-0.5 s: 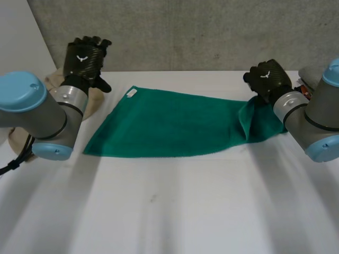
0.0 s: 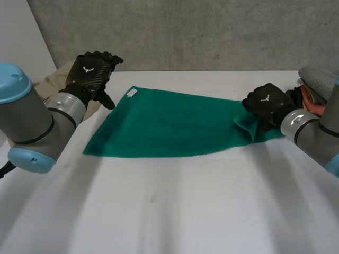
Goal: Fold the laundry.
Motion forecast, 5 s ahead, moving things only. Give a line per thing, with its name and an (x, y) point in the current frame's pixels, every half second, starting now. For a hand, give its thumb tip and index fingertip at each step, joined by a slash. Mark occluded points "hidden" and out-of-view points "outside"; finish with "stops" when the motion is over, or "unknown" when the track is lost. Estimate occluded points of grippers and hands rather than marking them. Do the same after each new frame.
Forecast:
green towel: (180, 123) (180, 123) (180, 123) (180, 124) (183, 126) (184, 126) (185, 126) (188, 128) (197, 139) (192, 153) (186, 168)
left robot hand: (112, 107)/(122, 61) (110, 111)/(120, 65) (107, 115)/(118, 70) (105, 126)/(117, 84) (103, 145)/(117, 114) (103, 153)/(118, 132) (108, 146)/(120, 132) (65, 131)/(73, 122) (75, 113)/(84, 105) (69, 153)/(81, 143) (64, 194)/(78, 181)
right robot hand: (263, 130)/(249, 111) (258, 127)/(244, 111) (254, 125)/(240, 110) (255, 128)/(241, 114) (263, 140)/(251, 125) (268, 147)/(257, 132) (268, 148)/(256, 133) (306, 140)/(295, 126) (312, 102)/(301, 91) (315, 143)/(302, 132) (318, 185)/(303, 174)

